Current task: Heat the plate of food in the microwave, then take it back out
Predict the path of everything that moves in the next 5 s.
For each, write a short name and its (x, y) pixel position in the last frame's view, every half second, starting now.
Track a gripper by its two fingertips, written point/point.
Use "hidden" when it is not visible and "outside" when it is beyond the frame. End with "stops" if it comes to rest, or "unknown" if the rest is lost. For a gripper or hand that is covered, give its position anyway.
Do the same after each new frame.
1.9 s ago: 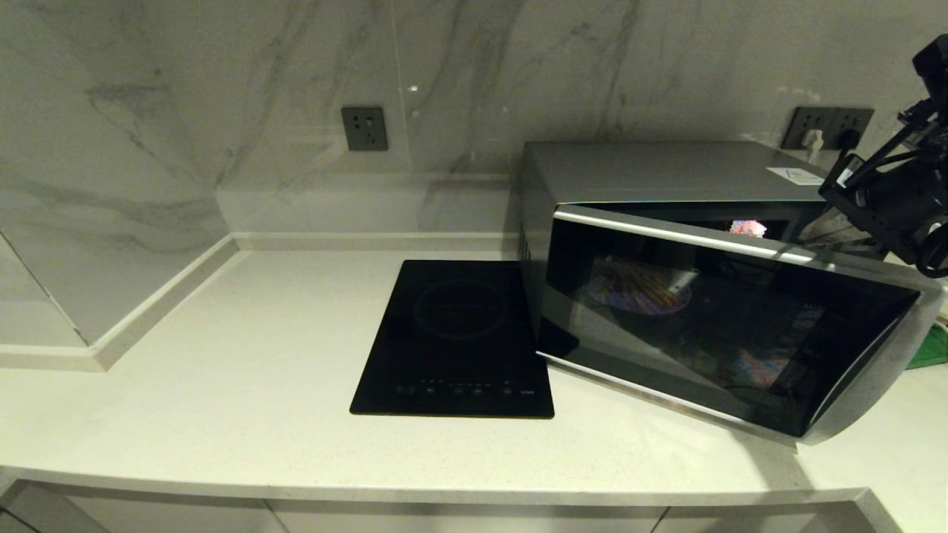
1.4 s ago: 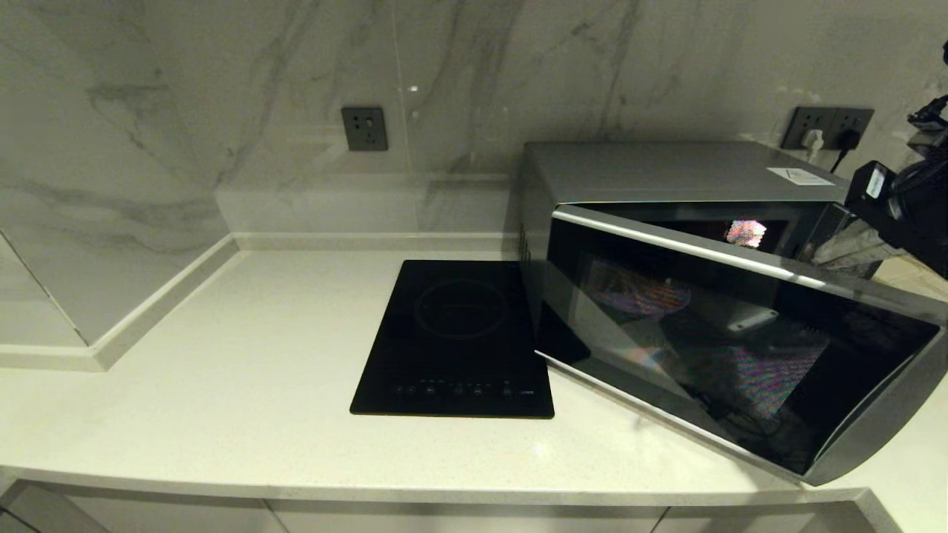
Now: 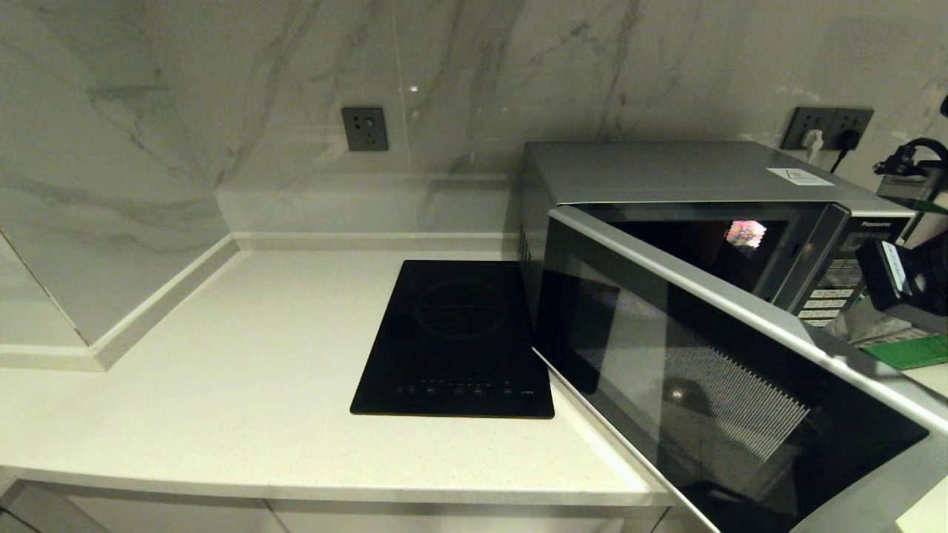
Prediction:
microwave door: (718, 386) (657, 406) (617, 410) (600, 412) (593, 412) (588, 412) (600, 411) (621, 410) (626, 409) (577, 413) (594, 412)
robot's right gripper: (823, 351)/(826, 352) (816, 380)/(819, 380) (712, 379)/(714, 379) (652, 375)/(654, 375) (641, 388)/(643, 388) (630, 383)/(633, 383) (635, 337)/(637, 337) (678, 315)/(679, 317) (644, 330)/(646, 331) (625, 353)/(627, 354) (622, 352)/(624, 353)

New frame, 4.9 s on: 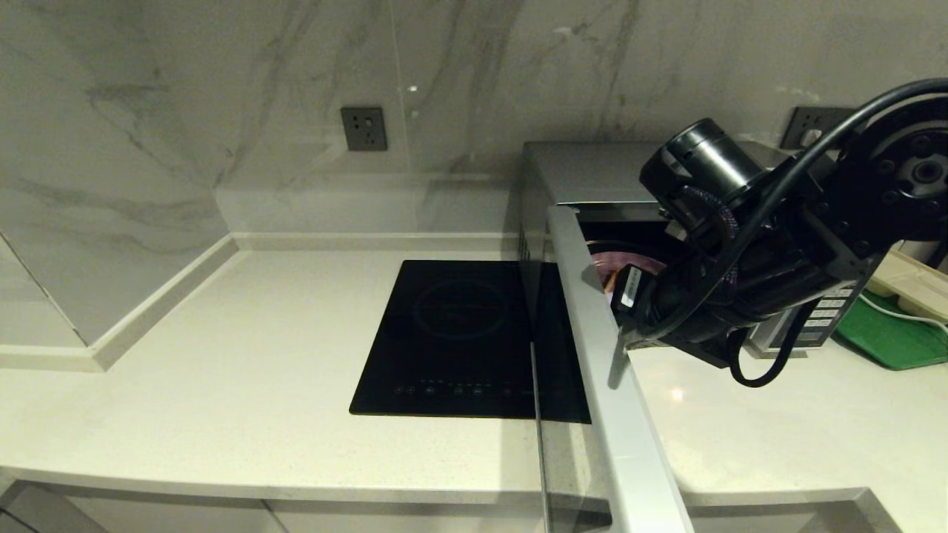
robot's right gripper: (623, 352)/(625, 353) (624, 352)/(626, 353) (633, 341)/(635, 342) (703, 294)/(707, 298) (683, 294)/(720, 327) (664, 304)/(708, 343) (659, 317)/(704, 357) (653, 320)/(698, 360) stops

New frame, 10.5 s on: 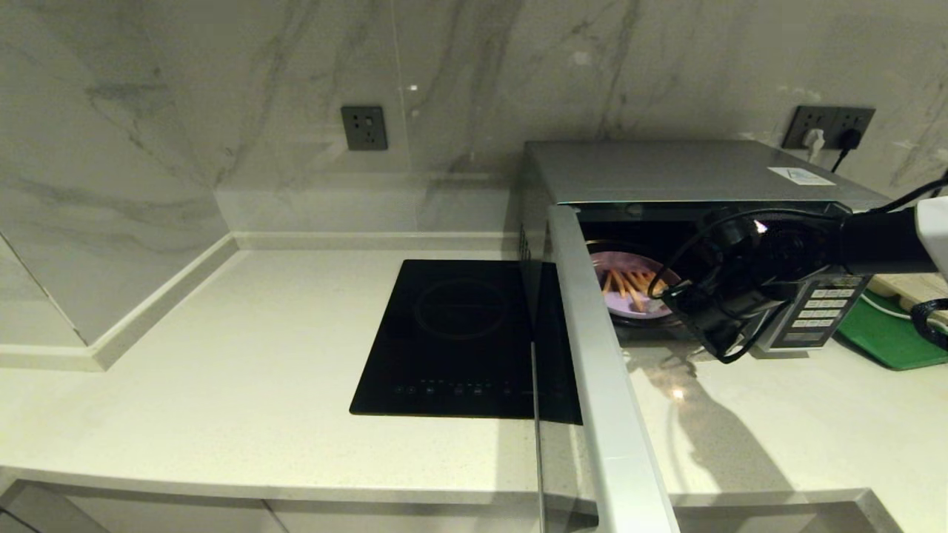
purple plate of fries: (633, 286) (633, 286) (632, 286) (630, 290) (628, 293) (628, 293) (630, 295) (632, 297) (636, 301) (641, 304) (650, 311)
robot's right gripper: (654, 320)/(695, 364) (656, 314)/(696, 359) (653, 317)/(693, 361) (659, 327)/(684, 355) (670, 331)/(671, 332) (670, 328)/(672, 329) (675, 325)/(676, 326) (676, 330)/(677, 332) (681, 342)/(682, 343) (686, 340)/(688, 342) (694, 342)/(695, 343)

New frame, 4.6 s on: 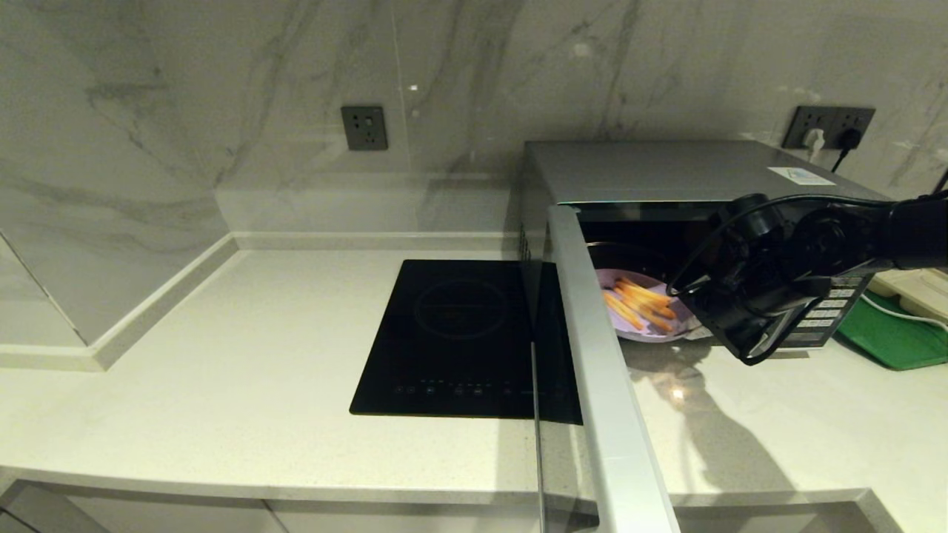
purple plate of fries: (641, 305) (652, 312) (663, 319) (678, 327) (756, 351) (835, 374) (900, 393) (940, 418) (947, 445) (947, 450) (947, 455)
robot's right gripper: (688, 339)/(689, 341) (695, 341)/(697, 343) (711, 347)/(712, 348) (743, 368)/(745, 370) (819, 399)/(821, 401) (924, 434)/(926, 436) outside outside outside stops

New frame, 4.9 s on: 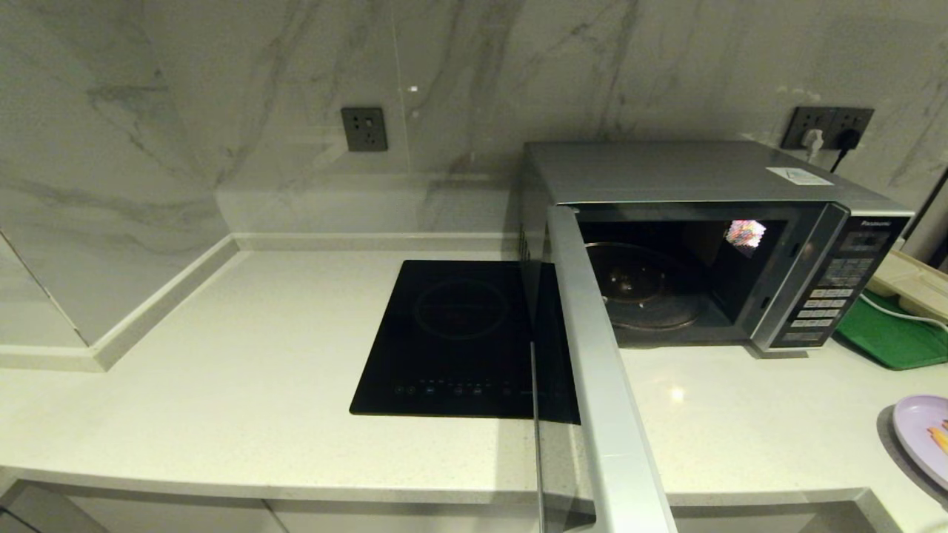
microwave door: (588, 412) (588, 412) (588, 412) (588, 412) (588, 412) (588, 412) (588, 412) (588, 412) (588, 412) (604, 410) (681, 401)
robot's right gripper: outside outside outside outside outside (923, 249)/(926, 249) (692, 219)/(695, 219) (569, 256)/(572, 256) (514, 318)/(517, 318) (542, 313)/(544, 313) (601, 307)/(604, 307)

